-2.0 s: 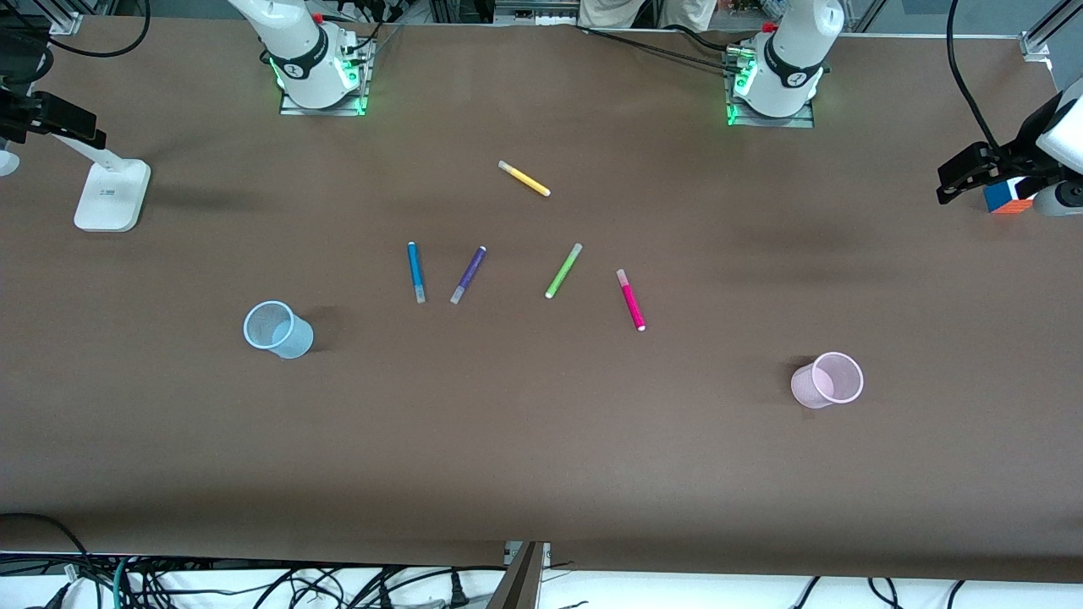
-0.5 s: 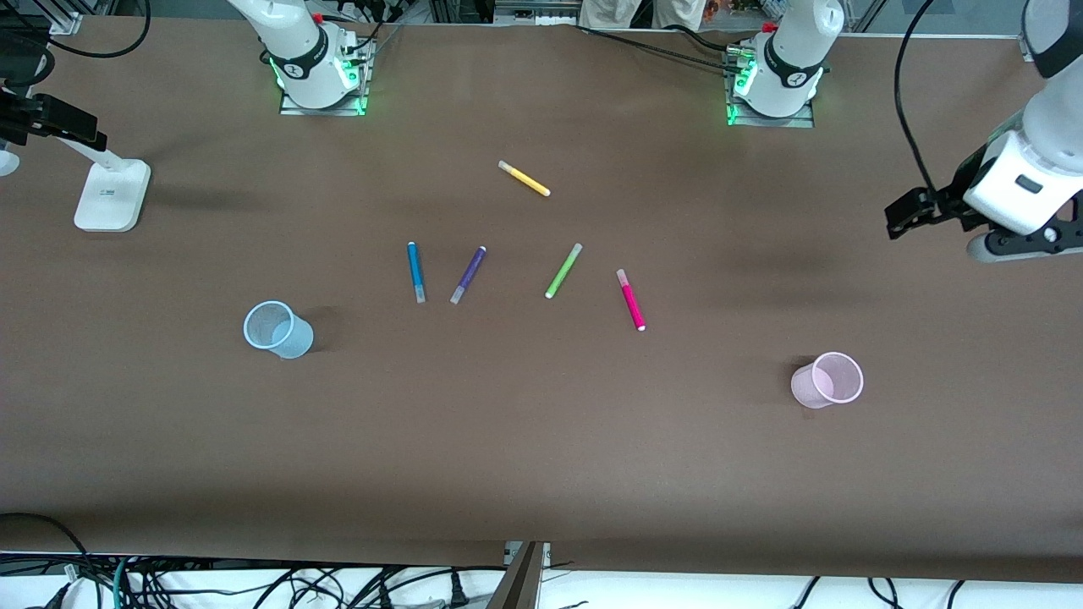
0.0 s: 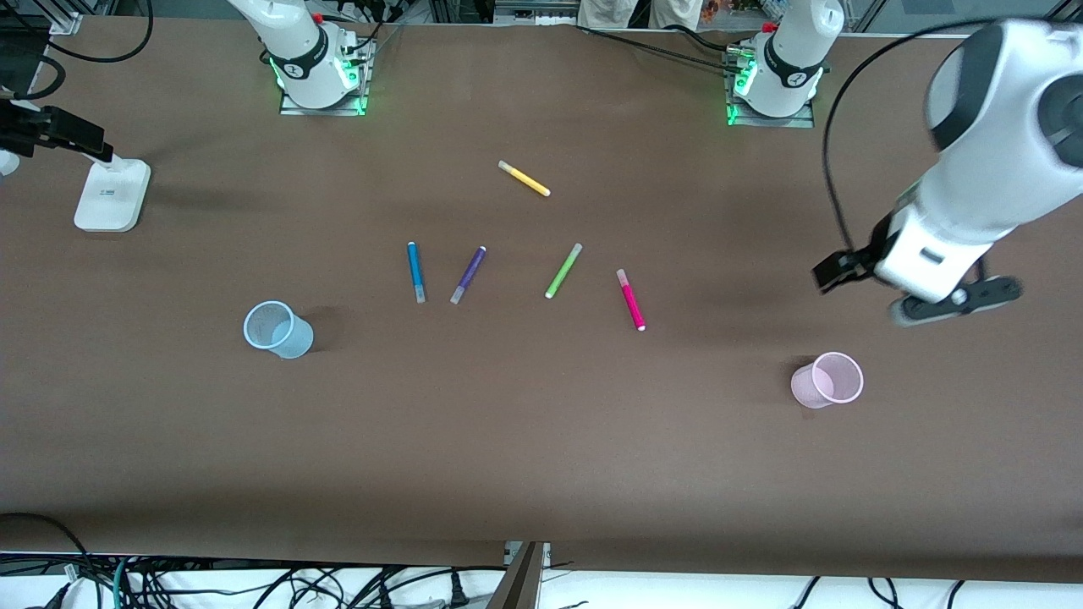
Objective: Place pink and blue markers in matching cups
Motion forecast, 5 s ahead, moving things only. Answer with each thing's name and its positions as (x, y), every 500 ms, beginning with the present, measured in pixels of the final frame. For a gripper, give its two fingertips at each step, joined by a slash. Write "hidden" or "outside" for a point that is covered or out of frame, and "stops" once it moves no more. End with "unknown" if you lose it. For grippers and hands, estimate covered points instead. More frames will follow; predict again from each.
pink marker: (631, 299) (631, 299) (631, 299) (631, 299) (633, 298) (634, 296) hidden (821, 308) (860, 332) (857, 363) (850, 372)
robot's left gripper: (823, 286)/(885, 273) (738, 360)/(789, 341) (638, 322)/(684, 307) (609, 295)/(650, 285) (616, 290)/(643, 283) (626, 286)/(633, 285) (674, 267)/(683, 265) (786, 290)/(796, 289) (856, 314)/(866, 314) (850, 347)/(859, 346) (842, 355)/(851, 355)
robot's right gripper: (34, 150)/(107, 155) (87, 195)/(152, 196) (172, 244)/(231, 239) (261, 298)/(313, 288) (337, 302)/(384, 292) (382, 302)/(425, 292) (395, 299)/(437, 288) (407, 299)/(427, 293) (414, 303)/(421, 301) (380, 318)/(387, 313) (355, 316)/(361, 308)

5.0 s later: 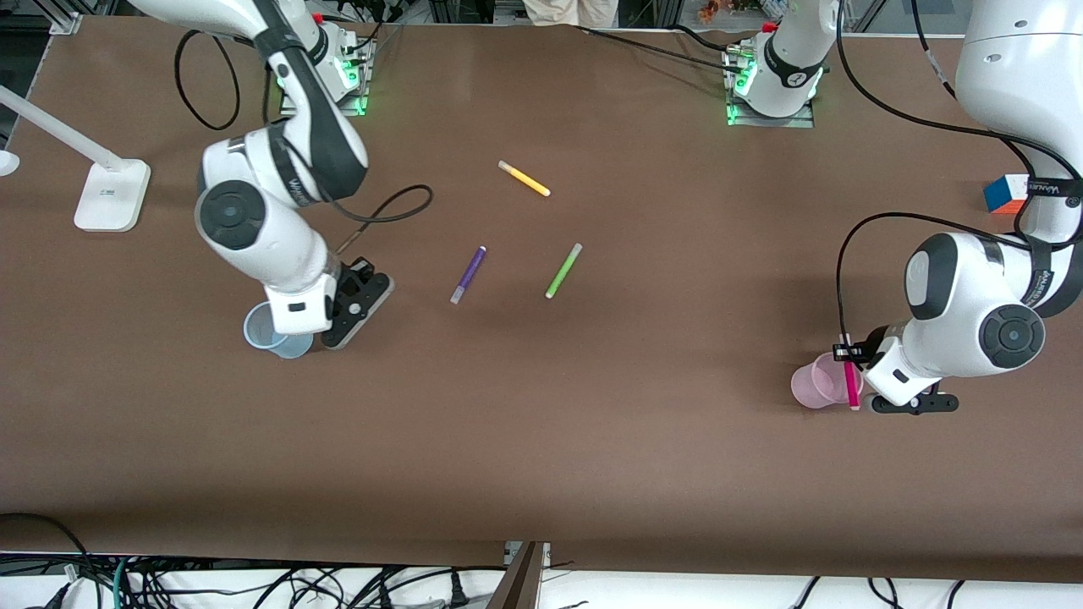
pink marker: (850, 372) (828, 346) (830, 343) (839, 345) (853, 353) (838, 365) (831, 370) stops
blue marker: hidden (314, 323) (287, 324) (276, 325) stops
robot's left gripper: (842, 355)/(851, 355) (821, 330)/(831, 330) (826, 327)/(835, 328) (833, 330)/(842, 330) (848, 340)/(857, 340) (837, 344)/(859, 345) (829, 348)/(878, 350) (886, 349)/(945, 350) (983, 282)/(1054, 283) (1017, 211)/outside (991, 191)/(1066, 192)
robot's right gripper: (355, 316)/(361, 309) (321, 331)/(325, 322) (298, 334)/(301, 324) (289, 336)/(292, 327) (288, 338)/(290, 329) (282, 333)/(284, 324) (280, 335)/(283, 313) (250, 347)/(268, 300) (223, 312)/(256, 280) (195, 268)/(240, 258) (139, 211)/(197, 214)

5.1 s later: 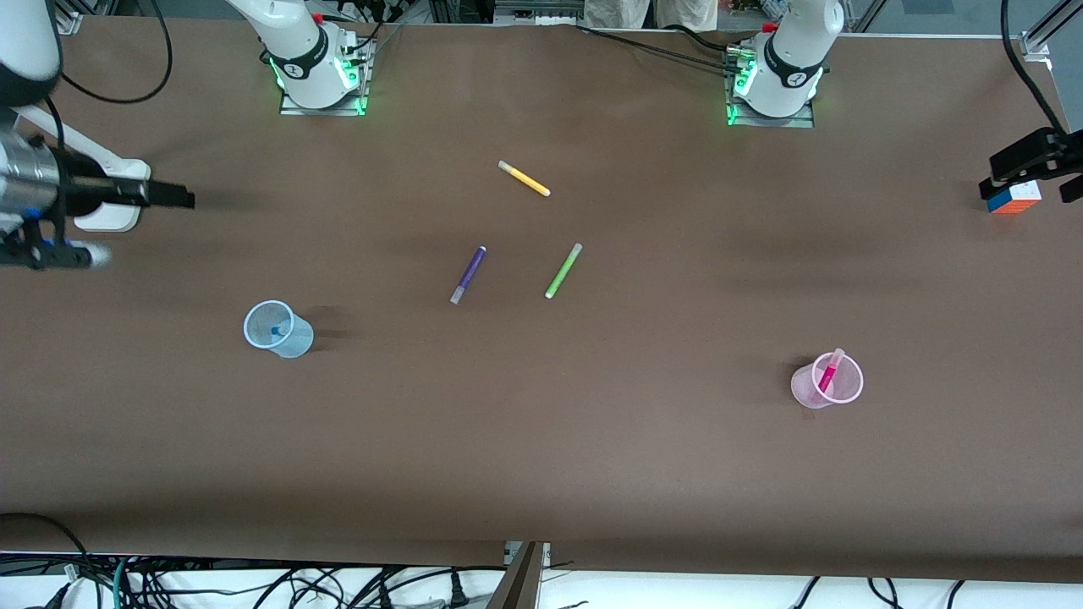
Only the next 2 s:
robot's left gripper: (984, 192)/(1058, 194) (952, 181)/(1024, 184) (967, 169)/(1040, 175) (919, 194)/(989, 192) (909, 213)/(975, 211)
robot's right gripper: (131, 199)/(190, 202) (61, 139)/(132, 147) stops

